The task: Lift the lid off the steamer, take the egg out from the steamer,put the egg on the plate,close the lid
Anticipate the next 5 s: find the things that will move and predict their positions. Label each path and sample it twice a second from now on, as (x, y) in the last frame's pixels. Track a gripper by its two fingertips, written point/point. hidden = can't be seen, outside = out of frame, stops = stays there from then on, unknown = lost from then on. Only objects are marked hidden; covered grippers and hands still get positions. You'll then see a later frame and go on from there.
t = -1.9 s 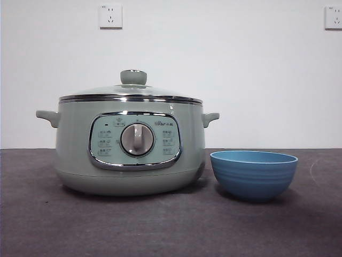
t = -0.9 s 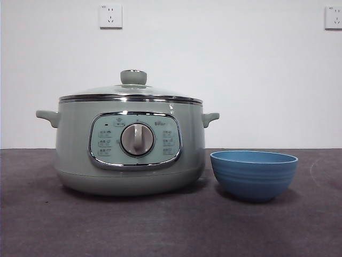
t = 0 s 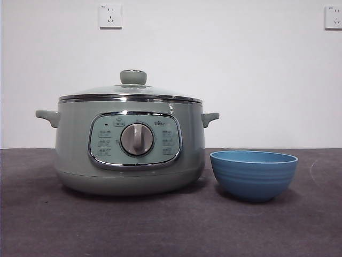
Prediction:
glass lid with green knob: (131, 90) (131, 90) (131, 90) (131, 90) (131, 90) (131, 90) (131, 90) (130, 90) (110, 28) hidden hidden
left gripper: outside outside outside outside (101, 26)/(133, 5) (116, 75)/(149, 64) (121, 82)/(148, 79) (121, 82)/(148, 80) (98, 11)/(125, 8) outside outside
right gripper: outside outside outside outside outside outside outside outside outside (131, 58)/(172, 77) (115, 100)/(155, 106)

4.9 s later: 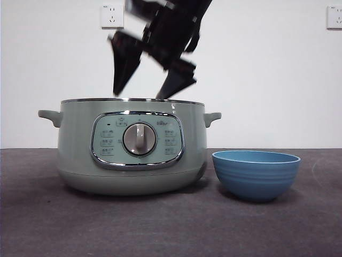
glass lid with green knob: hidden hidden hidden hidden hidden (65, 1) (69, 3) (71, 4) (84, 23) (116, 67) (130, 87)
brown egg: hidden hidden hidden hidden (230, 8) (260, 79) (252, 154) hidden hidden hidden hidden
right gripper: (115, 95)/(156, 101) (114, 135)/(149, 137) (125, 143)/(144, 144) (150, 65)/(172, 68) (219, 7)/(240, 11) (249, 80)/(274, 80) (239, 158)/(260, 157) (234, 177)/(255, 176) (230, 168)/(252, 167) outside outside

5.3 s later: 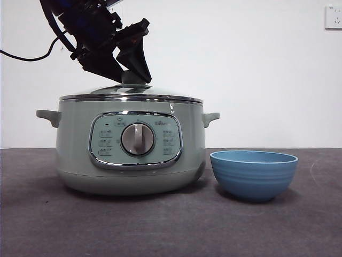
left gripper: (123, 83)/(150, 81) (123, 83)/(149, 81) (109, 59)/(142, 48) (90, 22)/(126, 4) outside outside outside outside outside outside outside

